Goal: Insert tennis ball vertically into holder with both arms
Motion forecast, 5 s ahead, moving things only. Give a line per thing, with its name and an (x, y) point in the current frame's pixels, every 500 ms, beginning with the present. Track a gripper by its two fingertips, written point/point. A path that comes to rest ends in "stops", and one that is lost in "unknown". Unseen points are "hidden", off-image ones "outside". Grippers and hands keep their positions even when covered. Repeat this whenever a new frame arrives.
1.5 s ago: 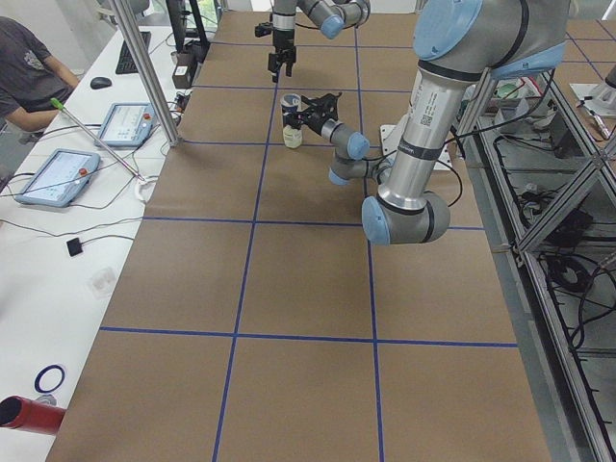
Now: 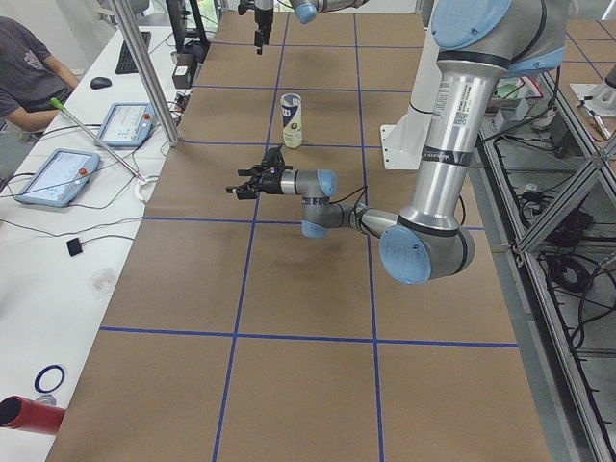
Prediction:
robot's left gripper: (225, 190)/(236, 175) (198, 215)/(210, 202) (196, 231)/(208, 211) (225, 253)/(231, 226) (251, 268)/(253, 240) (260, 273)/(261, 244) (265, 293)/(263, 263) (267, 311)/(267, 280) stops
robot's right gripper: (260, 55)/(266, 46) (256, 51)/(261, 42) (257, 45)/(262, 35) (265, 34)/(269, 25) (278, 26)/(280, 17) stops

